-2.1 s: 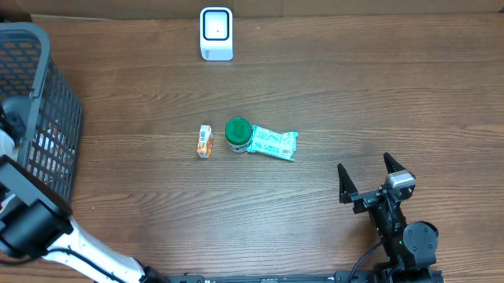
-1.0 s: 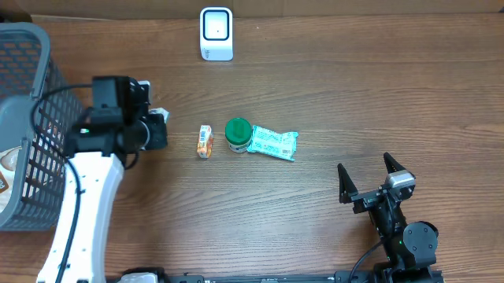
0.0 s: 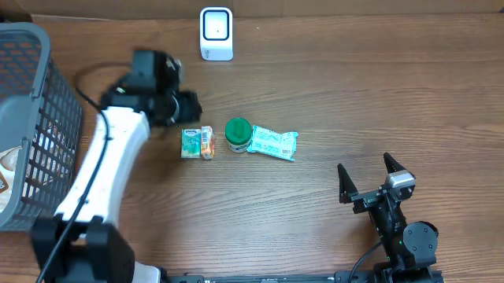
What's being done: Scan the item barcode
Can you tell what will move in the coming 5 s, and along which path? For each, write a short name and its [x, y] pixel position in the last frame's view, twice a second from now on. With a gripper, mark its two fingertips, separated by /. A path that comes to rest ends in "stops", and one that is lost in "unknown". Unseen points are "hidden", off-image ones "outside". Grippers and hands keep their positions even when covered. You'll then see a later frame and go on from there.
beige and brown snack pouch: [12, 173] [12, 173] [12, 173] [14, 170] [16, 168] [13, 149] [17, 127] [28, 134] stops
left gripper: [196, 97]/[199, 116] [25, 86]/[35, 101] [12, 115]/[20, 125] [10, 132]/[18, 146] [10, 140]/[18, 156] [9, 143]/[17, 157] outside outside outside [14, 110]/[26, 121] [14, 113]/[26, 124]

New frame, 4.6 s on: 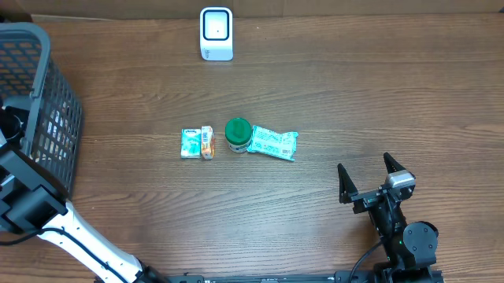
beige and brown snack pouch: [28, 134] [28, 134] [27, 132] [26, 128] [26, 128] [26, 128] [26, 128] [24, 128] [19, 127] [11, 108] [22, 77]
left gripper: [14, 112]/[26, 122] [14, 114]/[25, 124] [14, 115]/[25, 126] outside outside [9, 95]/[16, 105] [18, 106]/[22, 121] [19, 114]/[22, 128] [16, 116]/[22, 125] [14, 115]/[20, 124] outside

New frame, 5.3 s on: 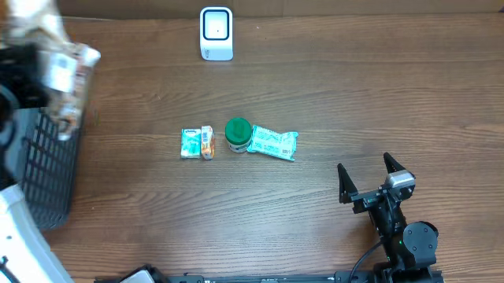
small teal tissue pack: [191, 143] [191, 143] [193, 143] [199, 143] [223, 140] [254, 138] stops
small orange pack: [207, 142] [207, 142] [210, 143] [215, 144] [238, 143] [269, 139] stops
green-lidded jar: [238, 134] [238, 134] [238, 134] [238, 134] [257, 134] [287, 133] stops
teal wipes packet: [272, 143] [272, 143] [272, 143] [272, 143] [290, 148] [317, 155] stops
beige and brown snack pouch: [57, 67] [160, 94] [172, 117] [176, 134] [199, 143] [230, 143] [226, 142] stops
left gripper: [43, 67]/[46, 79] [154, 82]/[152, 91] [176, 105]/[171, 114] [181, 123]/[175, 131] [204, 132]/[198, 140] [237, 119]/[230, 132] [217, 78]/[213, 106] [145, 53]/[149, 89] [130, 52]/[136, 88] [124, 52]/[131, 88] [124, 52]/[131, 88]
right gripper: [339, 164]/[386, 153] [339, 164]/[386, 153] [339, 164]/[386, 153] [339, 164]/[386, 153] [339, 164]/[386, 153] [339, 164]/[386, 153] [339, 164]/[386, 153] [340, 165]/[387, 153] [342, 167]/[389, 154] [347, 166]/[397, 152] [347, 163]/[353, 142]

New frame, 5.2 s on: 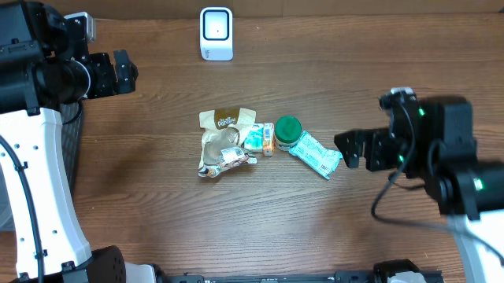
teal wipes packet: [317, 155] [317, 155] [317, 155] [316, 155] [316, 154] [320, 149] [325, 143] [325, 144] [322, 148] [330, 148] [339, 147]
right gripper: [346, 163]/[335, 138] [328, 144]/[319, 130] [325, 145]/[331, 128] [325, 156]/[330, 139] [314, 171]/[325, 152] [326, 162]/[329, 146] [337, 132]/[337, 127] [310, 120]/[308, 113] [310, 143]/[318, 142] [331, 138]/[336, 137] [352, 144]/[358, 145]

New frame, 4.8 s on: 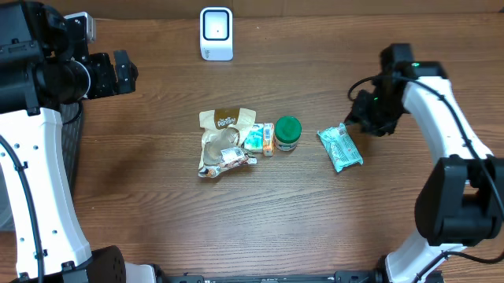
teal wipes packet: [339, 147] [339, 147] [339, 147] [331, 138] [330, 137] [327, 137] [322, 139] [339, 94] [297, 111] [287, 116] hidden
right gripper: [348, 124]/[346, 119] [358, 173]/[376, 183] [351, 182]/[370, 192] [356, 144]/[365, 142] [346, 126]/[354, 120] [334, 140]/[339, 133] [329, 141]/[331, 138] [350, 97]/[350, 92] [305, 110]/[305, 105] [290, 107]/[291, 102] [265, 63]/[268, 60]

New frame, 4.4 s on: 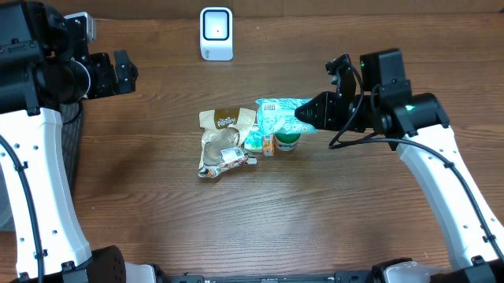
teal wipes packet: [287, 116] hidden hidden [238, 4] [226, 15] [219, 14] [227, 14] [272, 19] [367, 72] [386, 105] [390, 119]
right gripper: [295, 116]/[295, 111] [270, 72]/[273, 69] [245, 28]/[250, 26] [233, 4]/[239, 4] [223, 12]/[228, 11] [218, 8]/[222, 7] [226, 11]/[231, 9] [277, 27]/[281, 21] [378, 77]/[380, 72] [396, 111]/[399, 106] [401, 119]/[404, 113]

